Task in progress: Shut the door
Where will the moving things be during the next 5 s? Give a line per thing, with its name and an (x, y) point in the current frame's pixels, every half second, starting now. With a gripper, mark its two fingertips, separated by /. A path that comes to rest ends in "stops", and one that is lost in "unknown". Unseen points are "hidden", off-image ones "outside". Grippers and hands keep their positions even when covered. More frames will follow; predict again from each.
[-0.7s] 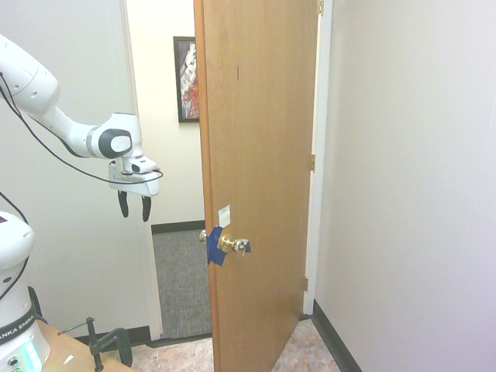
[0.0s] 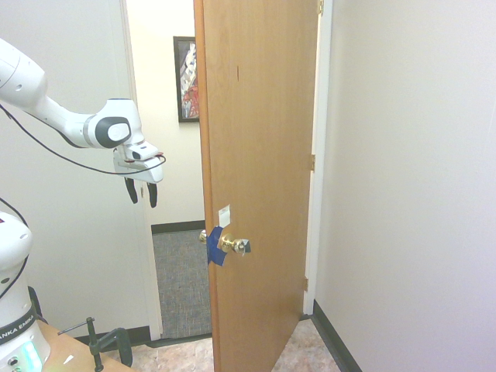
wooden door: (257, 180) (257, 180) (257, 180) (257, 180) (257, 180) (257, 180) (257, 180) (257, 180) (242, 178) (225, 171) (224, 166)
robot gripper: (135, 202)/(153, 207) (150, 188)/(164, 195) (166, 174)/(175, 182) (178, 182)/(183, 189) (194, 194)/(196, 199) (210, 204)/(211, 211) (223, 216)/(225, 224) (236, 227)/(239, 237) (212, 209)/(217, 220) (184, 189)/(192, 199) (185, 177)/(194, 185)

